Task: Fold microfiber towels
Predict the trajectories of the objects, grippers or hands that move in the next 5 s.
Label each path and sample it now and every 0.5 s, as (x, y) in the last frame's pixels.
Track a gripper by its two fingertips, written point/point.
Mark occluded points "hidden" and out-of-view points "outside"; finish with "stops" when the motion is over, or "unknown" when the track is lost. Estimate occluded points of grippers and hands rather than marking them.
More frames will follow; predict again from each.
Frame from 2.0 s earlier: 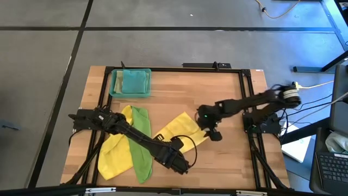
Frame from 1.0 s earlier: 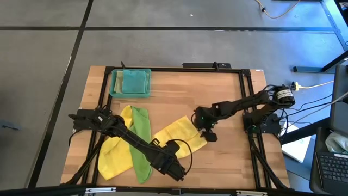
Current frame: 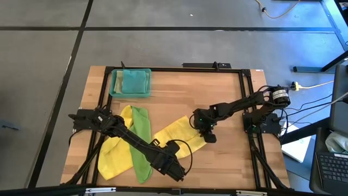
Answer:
yellow microfiber towel: (177, 141) (177, 141) (175, 140) (174, 138) (174, 137) (174, 137) (174, 137) (175, 137) (179, 136) (185, 133) (191, 131)
robot's left gripper: (167, 154)/(167, 154) (167, 154)/(167, 154) (162, 150)/(162, 150) (154, 147)/(154, 147) (156, 143)/(156, 143) (154, 142)/(154, 142) (153, 143)/(154, 144) (155, 139)/(156, 140) (159, 130)/(161, 132) (160, 130)/(162, 131) (174, 121)/(175, 122)
robot's right gripper: (201, 137)/(200, 134) (203, 135)/(203, 135) (192, 126)/(192, 126) (190, 118)/(190, 118) (190, 116)/(190, 116) (189, 117)/(189, 115) (191, 126)/(190, 121) (188, 132)/(187, 128) (197, 131)/(196, 127) (203, 128)/(202, 124) (206, 122)/(205, 117)

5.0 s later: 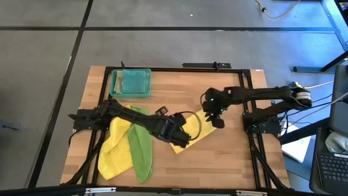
robot's left gripper: (174, 121)/(175, 122) (196, 118)/(196, 119) (172, 117)/(172, 117) (152, 120)/(152, 120) (146, 124)/(146, 124) (145, 125)/(145, 125) (145, 123)/(145, 123) (145, 123)/(145, 123) (147, 127)/(147, 129) (153, 134)/(151, 140) (161, 138)/(159, 144)
robot's right gripper: (206, 122)/(205, 117) (207, 125)/(207, 121) (194, 124)/(196, 121) (177, 145)/(178, 139) (175, 158)/(175, 150) (180, 157)/(179, 150) (177, 157)/(176, 152) (177, 154)/(177, 153) (172, 150)/(172, 150) (171, 142)/(171, 142) (170, 139)/(170, 139)

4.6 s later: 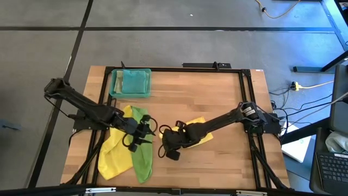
yellow microfiber towel: (186, 133) (186, 133) (186, 133) (184, 133) (184, 132) (181, 124) (179, 111) (177, 95) (174, 121) (173, 128) (173, 127)
robot's left gripper: (155, 136)/(152, 143) (161, 138)/(159, 144) (164, 136)/(162, 143) (164, 133)/(163, 139) (164, 134)/(163, 137) (163, 121)/(163, 121) (166, 90)/(166, 90) (167, 92)/(167, 92) (165, 125)/(165, 125) (164, 135)/(164, 135) (166, 121)/(166, 121)
robot's right gripper: (170, 141)/(170, 141) (170, 140)/(170, 140) (170, 142)/(170, 142) (171, 140)/(171, 140) (173, 139)/(173, 138) (177, 128)/(177, 128) (187, 91)/(187, 91) (187, 93)/(187, 93) (186, 133)/(186, 132) (185, 136)/(185, 136) (185, 122)/(185, 122)

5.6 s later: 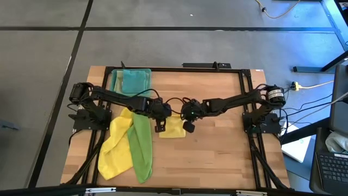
robot's left gripper: (166, 117)/(166, 117) (166, 120)/(166, 120) (166, 118)/(166, 118) (166, 114)/(167, 116) (162, 108)/(163, 112) (158, 109)/(159, 113) (147, 118)/(147, 121) (143, 115)/(144, 118) stops
robot's right gripper: (183, 118)/(183, 118) (183, 116)/(183, 116) (183, 117)/(184, 116) (183, 117)/(184, 115) (183, 121)/(188, 119) (179, 128)/(186, 129) (179, 127)/(186, 129) (179, 126)/(186, 127) (181, 125)/(187, 125) (179, 123)/(185, 123) (181, 122)/(182, 122)

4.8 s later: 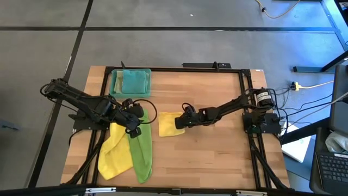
yellow microfiber towel: (171, 124) (165, 115) (151, 90) (139, 70) (134, 72) (130, 73) (133, 82) (132, 80) (134, 81) (136, 85) (135, 86)
robot's left gripper: (142, 117)/(143, 121) (136, 115)/(137, 118) (126, 106)/(128, 108) (128, 99)/(129, 102) stops
robot's right gripper: (181, 123)/(183, 123) (173, 117)/(173, 117) (151, 80)/(151, 80) (133, 69)/(133, 69) (140, 83)/(140, 83) (139, 81)/(139, 81) (145, 87)/(146, 87) (133, 70)/(133, 70) (142, 82)/(142, 82) (146, 84)/(147, 84) (137, 81)/(140, 82)

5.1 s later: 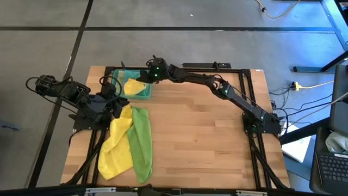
robot's left gripper: (128, 100)/(129, 102) (128, 100)/(129, 102) (128, 100)/(129, 102) (128, 100)/(130, 102) (128, 100)/(130, 102) (127, 98)/(129, 100) (126, 93)/(128, 95) (127, 95)/(130, 97) (128, 98)/(130, 99) (128, 99)/(130, 101) (125, 106)/(127, 108)
robot's right gripper: (137, 79)/(140, 80) (140, 82)/(141, 82) (134, 70)/(134, 70) (144, 84)/(145, 84) (141, 82)/(145, 83) (144, 82)/(147, 83) (151, 73)/(153, 71) (149, 80)/(152, 79) (146, 84)/(150, 82) (144, 80)/(147, 78) (155, 90)/(156, 87)

